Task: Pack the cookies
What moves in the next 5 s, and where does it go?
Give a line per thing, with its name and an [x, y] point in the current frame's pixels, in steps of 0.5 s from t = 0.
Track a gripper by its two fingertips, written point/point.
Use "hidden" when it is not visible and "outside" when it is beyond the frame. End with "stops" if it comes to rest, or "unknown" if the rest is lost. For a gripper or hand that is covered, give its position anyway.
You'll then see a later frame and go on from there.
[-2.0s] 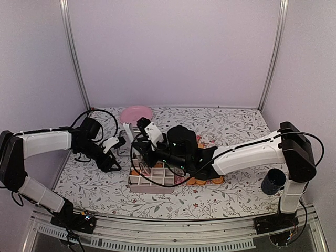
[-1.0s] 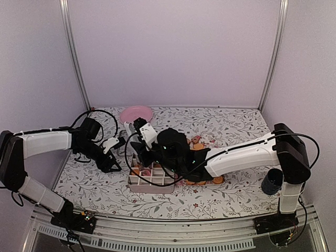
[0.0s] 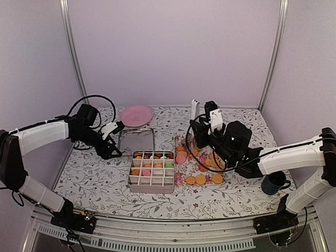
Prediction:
white-handled metal tongs: [193, 125] [198, 125] [206, 131] [206, 136] [202, 143] [203, 148] [205, 153] [203, 154] [205, 153] [208, 152] [207, 149]
robot's right gripper: [190, 121]/[198, 119] [196, 121]/[202, 120] [206, 126]/[212, 124] [204, 130]/[210, 128] [199, 138]/[206, 136] [201, 144]/[209, 140] [201, 151]/[209, 147] [199, 153]/[207, 148] [201, 149]/[209, 145] [204, 149]/[212, 146] [206, 150]/[214, 148]

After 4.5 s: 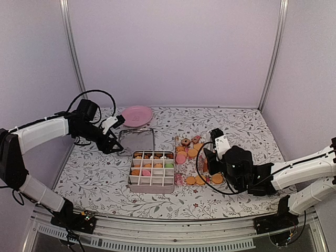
white-handled metal tongs: [208, 152] [207, 150] [206, 147] [195, 136] [163, 149] [158, 154] [158, 153] [176, 151] [209, 148] [224, 148] [228, 148]
dark orange cookie: [206, 167] [203, 165] [201, 163] [188, 156] [162, 169] [158, 174] stops
robot's right gripper: [204, 150]/[212, 146] [206, 150]/[214, 148] [205, 149]/[211, 147] [192, 133]/[199, 130] [160, 147]/[165, 143] [157, 153]/[162, 148] [156, 152]/[163, 146] [163, 142]/[170, 137] [208, 133]/[216, 130] [224, 142]/[232, 141] [228, 139]/[235, 138]

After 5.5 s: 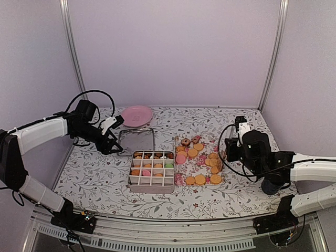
white-handled metal tongs: [226, 148] [223, 144] [222, 148] [220, 150] [217, 144] [206, 133] [217, 147] [218, 150] [218, 145] [203, 136] [176, 144]
small orange cookie: [215, 170] [217, 170] [217, 170] [217, 170] [218, 169] [217, 170] [216, 170] [217, 170] [215, 166] [199, 161] [172, 170]
robot's right gripper: [226, 140]/[230, 139] [221, 137]/[225, 136] [219, 140]/[227, 139] [217, 144]/[225, 142] [219, 137]/[224, 135] [205, 129]/[209, 127] [214, 143]/[221, 141] [214, 145]/[221, 142] [217, 142]/[222, 140] [200, 124]/[204, 122] [172, 138]/[176, 137]

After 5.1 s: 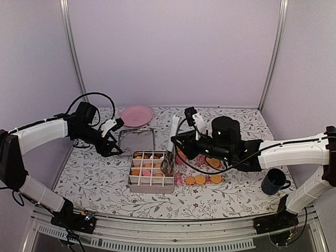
white-handled metal tongs: [172, 145] [172, 146] [173, 146] [181, 141] [190, 141] [191, 154] [190, 157] [191, 151] [175, 139] [145, 142] [130, 152]
round golden cookie: [191, 181] [191, 181] [191, 181] [191, 181] [191, 181] [191, 181] [190, 181] [188, 178] [172, 169] [146, 171] [135, 180]
robot's right gripper: [172, 139]/[175, 137] [172, 137]/[175, 135] [173, 139]/[176, 137] [174, 139]/[179, 136] [194, 132]/[201, 129] [191, 148]/[198, 144] [189, 152]/[195, 148] [191, 149]/[195, 146] [185, 126]/[188, 124] [137, 141]/[140, 138] [129, 146]/[131, 143]

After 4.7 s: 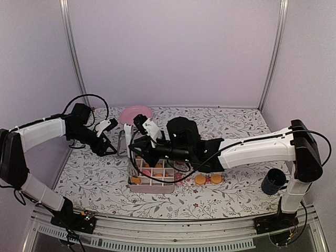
white-handled metal tongs: [130, 152] [130, 152] [128, 149] [156, 132] [205, 139] [210, 138] [211, 137] [213, 136] [215, 136] [217, 137] [213, 123]
round golden cookie: hidden hidden hidden [213, 156] [213, 156] [213, 156] [213, 156] [213, 156] [213, 156] [213, 156] [207, 145]
robot's right gripper: [130, 146]/[133, 143] [128, 146]/[131, 143] [127, 145]/[132, 140] [151, 130]/[156, 126] [205, 133]/[211, 130] [208, 131]/[215, 129] [209, 133]/[213, 131] [211, 128]/[217, 125] [215, 126]/[221, 124] [214, 131]/[221, 128] [214, 127]/[218, 126]

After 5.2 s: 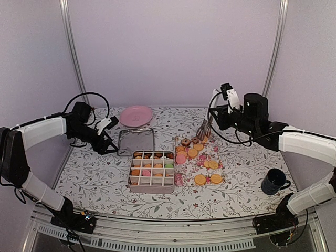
white-handled metal tongs: [211, 115] [161, 135] [147, 153] [152, 144] [157, 134] [156, 136] [155, 139] [157, 138] [162, 132] [180, 122] [185, 124]
round golden cookie: [203, 138] [159, 160] [150, 176] [153, 167] [156, 158] [156, 160] [157, 163] stops
robot's right gripper: [210, 111]/[214, 109] [159, 131]/[163, 128] [146, 150]/[149, 147] [157, 129]/[162, 126] [157, 127]/[163, 123] [154, 133]/[159, 129] [154, 136]/[159, 132] [157, 135]/[160, 133] [160, 129]/[164, 126] [178, 117]/[184, 115] [183, 120]/[189, 117]

